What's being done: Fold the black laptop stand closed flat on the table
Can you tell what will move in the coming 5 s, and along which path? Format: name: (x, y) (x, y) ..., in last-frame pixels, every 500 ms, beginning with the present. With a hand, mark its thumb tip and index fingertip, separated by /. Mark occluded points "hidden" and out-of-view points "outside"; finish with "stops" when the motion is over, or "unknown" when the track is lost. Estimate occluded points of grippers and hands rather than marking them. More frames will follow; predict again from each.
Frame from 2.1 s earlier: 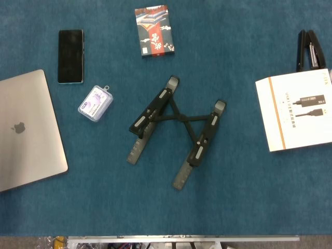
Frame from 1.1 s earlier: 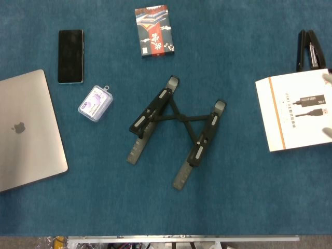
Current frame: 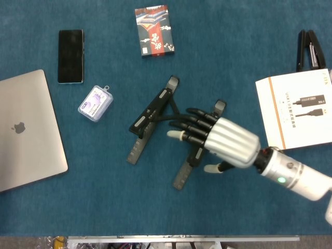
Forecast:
black folding laptop stand: (176, 128) (176, 128) (175, 122) (177, 118) (179, 114) stops
left robot hand: outside outside outside (22, 128)/(30, 90) (47, 132)/(61, 96) (84, 136)/(104, 106) (109, 138)/(133, 112) (111, 136)/(136, 111) (89, 134)/(112, 107) (65, 136)/(86, 107) (58, 138)/(77, 108)
right robot hand: (206, 169)/(169, 134) (199, 161)/(156, 136) (196, 139)/(159, 113) (206, 115)/(177, 86) (223, 99)/(198, 67) (234, 92)/(211, 57) (244, 88)/(223, 51) (248, 95)/(229, 56) (235, 126)/(212, 89) (216, 152)/(188, 116) (210, 156)/(182, 120)

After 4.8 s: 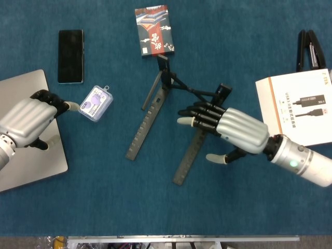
left robot hand: (58, 138)/(78, 108) (57, 138)/(76, 108) (56, 138)/(75, 107) (50, 137)/(69, 106) (47, 139)/(66, 107) (45, 140)/(64, 108) (45, 140)/(63, 108) (43, 138)/(61, 106) (41, 133)/(58, 101) (42, 130)/(58, 97) (47, 132)/(64, 99)
right robot hand: (208, 157)/(179, 120) (212, 156)/(186, 120) (213, 154)/(188, 117) (188, 152)/(160, 115) (166, 143)/(138, 105) (159, 134)/(134, 96) (165, 127)/(143, 88) (167, 128)/(144, 88) (178, 130)/(154, 88) (204, 123)/(181, 78) (234, 117)/(217, 70)

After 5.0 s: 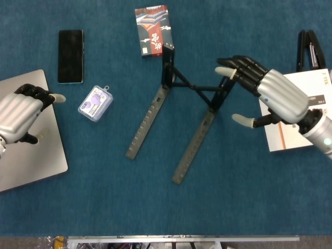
black folding laptop stand: (182, 110) (181, 111) (178, 116) (175, 123) (173, 127) stops
small clear floss box with purple label: (95, 104) (95, 104) (95, 104) (95, 104) (95, 104) (95, 104) (95, 104) (95, 104) (104, 97) (109, 89) (109, 89)
left robot hand: (47, 132)/(64, 99) (44, 133)/(61, 101) (45, 133)/(62, 100) (50, 130)/(67, 98) (63, 132)/(81, 102) (79, 140)/(93, 116) (85, 145)/(89, 124) (73, 146)/(73, 124) (96, 140)/(98, 114) (104, 130)/(112, 98) (81, 129)/(102, 96)
right robot hand: (234, 117)/(217, 70) (228, 132)/(209, 87) (223, 158)/(198, 115) (222, 165)/(194, 125) (231, 155)/(201, 117) (241, 149)/(209, 110) (246, 149)/(214, 108) (245, 151)/(214, 110) (248, 149)/(219, 107) (248, 148)/(220, 105) (244, 149)/(213, 109)

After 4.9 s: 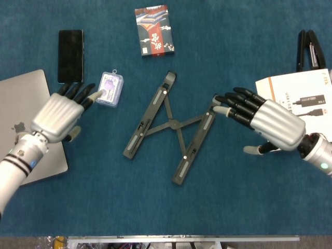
left robot hand: (79, 129)/(102, 93) (96, 135)/(101, 117) (95, 139)/(106, 119) (98, 137)/(122, 108) (113, 134)/(143, 106) (127, 133)/(160, 109) (128, 132)/(161, 109) (125, 129)/(157, 106) stops
right robot hand: (245, 149)/(215, 108) (235, 146)/(201, 111) (231, 144)/(195, 113) (231, 141)/(194, 111) (229, 140)/(192, 113) (224, 142)/(185, 119) (217, 144)/(176, 125) (211, 144)/(175, 129) (206, 141)/(173, 128) (203, 138)/(169, 124) (200, 135)/(165, 119)

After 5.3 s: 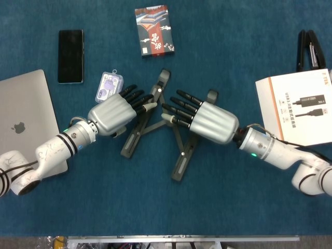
black folding laptop stand: (170, 124) (164, 122) (163, 121) (163, 122) (162, 123) (161, 124) stops
left robot hand: (125, 129)/(156, 104) (124, 129)/(155, 105) (125, 130)/(156, 106) (127, 132)/(156, 108) (127, 134)/(156, 110) (129, 136)/(155, 112) (130, 138)/(154, 114) (122, 133)/(148, 106) (109, 123)/(138, 91) (95, 115)/(120, 78) (89, 114)/(113, 74)
right robot hand: (198, 132)/(163, 116) (193, 130)/(157, 112) (190, 129)/(153, 112) (188, 129)/(151, 111) (186, 129)/(148, 111) (184, 129)/(146, 111) (182, 130)/(144, 112) (183, 133)/(144, 112) (185, 136)/(143, 110) (182, 138)/(137, 112) (182, 145)/(132, 131)

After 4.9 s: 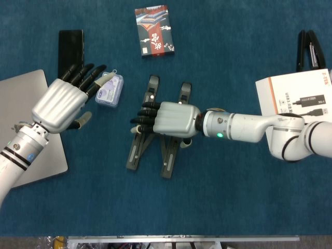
left robot hand: (90, 114)/(114, 74) (87, 114)/(108, 74) (85, 114)/(105, 73) (85, 114)/(105, 73) (85, 114)/(105, 73) (85, 114)/(106, 74) (87, 115)/(107, 75) stops
right robot hand: (182, 145)/(132, 130) (182, 145)/(133, 133) (180, 145)/(132, 134) (179, 145)/(131, 133) (179, 145)/(130, 132) (178, 145)/(129, 132) (178, 145)/(129, 132) (177, 145)/(129, 131) (175, 145)/(128, 130) (177, 141)/(131, 127) (179, 137)/(134, 125)

